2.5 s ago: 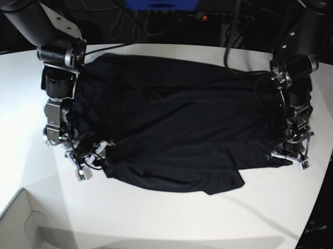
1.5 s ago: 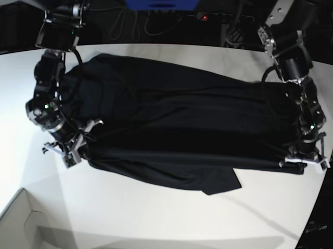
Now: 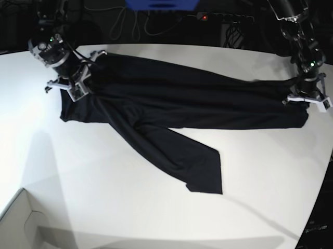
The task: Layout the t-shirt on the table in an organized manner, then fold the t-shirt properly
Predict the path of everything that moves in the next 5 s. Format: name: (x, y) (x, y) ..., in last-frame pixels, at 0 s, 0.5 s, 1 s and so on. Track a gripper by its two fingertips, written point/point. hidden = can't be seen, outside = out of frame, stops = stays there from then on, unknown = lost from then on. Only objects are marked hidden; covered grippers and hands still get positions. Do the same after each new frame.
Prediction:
black t-shirt: (174, 110) (174, 109) (174, 109) (174, 109) (174, 109) (174, 109) (174, 109) (175, 108) (176, 106) (178, 100) (178, 100)
robot's left gripper: (302, 109)/(301, 110) (301, 106)/(299, 107) (313, 106)/(303, 114) (317, 107)/(306, 114) (321, 86)/(311, 95) (323, 82)/(313, 90) (320, 81)/(310, 89) (320, 81)/(310, 89) (320, 80)/(310, 89) (321, 82)/(310, 90) (323, 84)/(313, 93)
robot's right gripper: (90, 93)/(89, 94) (93, 87)/(85, 92) (83, 107)/(72, 112) (124, 151)/(107, 160) (163, 160)/(149, 169) (166, 158)/(153, 165) (154, 165)/(140, 169) (157, 159)/(154, 160) (179, 157)/(178, 157) (226, 101)/(225, 102) (224, 99)/(223, 100)

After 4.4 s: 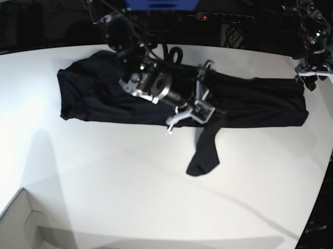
robot's left gripper: (320, 81)/(310, 90) (323, 83)/(313, 91) (315, 108)/(303, 115) (245, 159)/(230, 162) (221, 156)/(207, 158) (219, 152)/(219, 152) (276, 158)/(276, 158) (314, 123)/(314, 123) (307, 114)/(306, 115) (310, 103)/(300, 112) (324, 96)/(317, 107)
robot's right gripper: (220, 114)/(219, 115) (225, 96)/(224, 97) (199, 98)/(192, 108) (137, 102)/(120, 114) (124, 95)/(107, 106) (124, 99)/(107, 111) (125, 97)/(108, 109) (126, 97)/(108, 109) (125, 92)/(108, 104) (125, 89)/(108, 100) (127, 88)/(110, 99)

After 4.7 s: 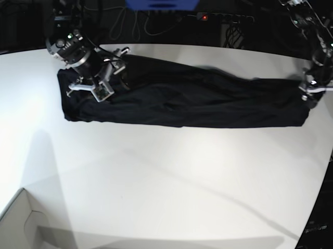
black t-shirt: (174, 96) (174, 96) (174, 96) (174, 96) (174, 96) (174, 96) (173, 96) (172, 96) (187, 97) (185, 96) (173, 95)
robot's left gripper: (317, 97)/(309, 107) (324, 96)/(316, 107) (316, 97)/(304, 105) (313, 97)/(299, 105) (308, 105)/(286, 111) (307, 104)/(287, 112) (291, 111)/(276, 116) (289, 112)/(286, 113) (309, 116)/(307, 118) (296, 126)/(292, 126) (244, 124)/(240, 124)
robot's right gripper: (126, 88)/(109, 100) (128, 88)/(110, 99) (128, 88)/(110, 99) (128, 88)/(110, 99) (128, 88)/(110, 99) (128, 89)/(110, 100) (127, 90)/(110, 100) (123, 91)/(105, 101) (111, 94)/(93, 103) stops

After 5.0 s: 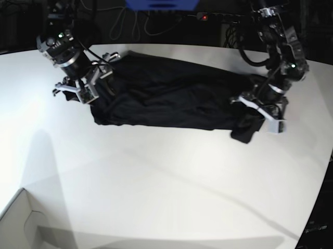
black t-shirt: (173, 95) (165, 94) (158, 93) (158, 93) (158, 93) (158, 93) (157, 93) (157, 92) (157, 92) (159, 93) (159, 95)
robot's left gripper: (244, 124)/(240, 124) (213, 124)/(209, 124) (194, 123)/(190, 123) (185, 120)/(175, 117) (164, 114)/(153, 108) (210, 128)/(198, 126) (164, 95)/(154, 88) (200, 120)/(189, 115) (251, 117)/(241, 116) (285, 108)/(275, 109) (283, 104)/(274, 105)
robot's right gripper: (111, 94)/(93, 103) (111, 94)/(93, 103) (111, 94)/(93, 103) (111, 94)/(93, 104) (110, 94)/(92, 104) (105, 95)/(87, 104) (90, 102)/(71, 108) (79, 98)/(58, 101) (88, 78)/(70, 80) (95, 83)/(86, 84) (89, 103)/(87, 103)

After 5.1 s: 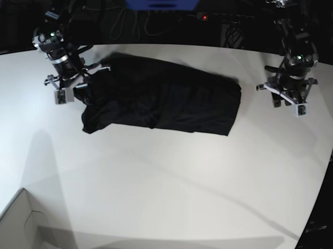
black t-shirt: (159, 95) (166, 96) (166, 96) (164, 96) (163, 95) (166, 96) (171, 96) (168, 100) (172, 102) (191, 104) (206, 103)
robot's left gripper: (284, 104)/(274, 105) (283, 103)/(273, 104) (284, 103)/(274, 104) (283, 103)/(274, 104) (283, 103)/(274, 104) (282, 105)/(273, 106) (282, 104)/(273, 105) (283, 105)/(273, 106) (282, 105)/(272, 106) (282, 96)/(273, 96) (261, 100)/(251, 100)
robot's right gripper: (91, 103)/(90, 103) (119, 108)/(118, 109) (113, 109)/(112, 109) (111, 102)/(105, 103) (114, 96)/(99, 98) (122, 94)/(107, 96) (134, 93)/(132, 93) (124, 111)/(121, 112) (140, 113)/(137, 114) (182, 116)/(180, 118) (202, 120)/(200, 122)

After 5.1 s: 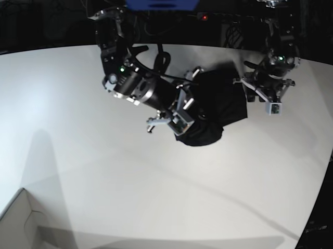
black t-shirt: (209, 103) (221, 99) (223, 98) (220, 97) (218, 98) (220, 97) (220, 96) (220, 95) (219, 95) (219, 97) (219, 99)
robot's left gripper: (258, 100)/(248, 99) (258, 96)/(249, 95) (262, 90)/(253, 90) (291, 81)/(282, 82) (316, 80)/(308, 83) (313, 76)/(305, 79) (322, 80)/(314, 83) (318, 82)/(311, 86) (318, 81)/(310, 86) (317, 74)/(309, 78) (316, 73)/(308, 77)
robot's right gripper: (204, 118)/(203, 120) (224, 105)/(222, 107) (242, 91)/(235, 103) (247, 90)/(236, 110) (213, 129)/(212, 130) (237, 97)/(237, 97) (235, 108)/(235, 109) (191, 119)/(191, 120) (195, 128)/(194, 129) (215, 116)/(214, 117) (207, 124)/(207, 125)

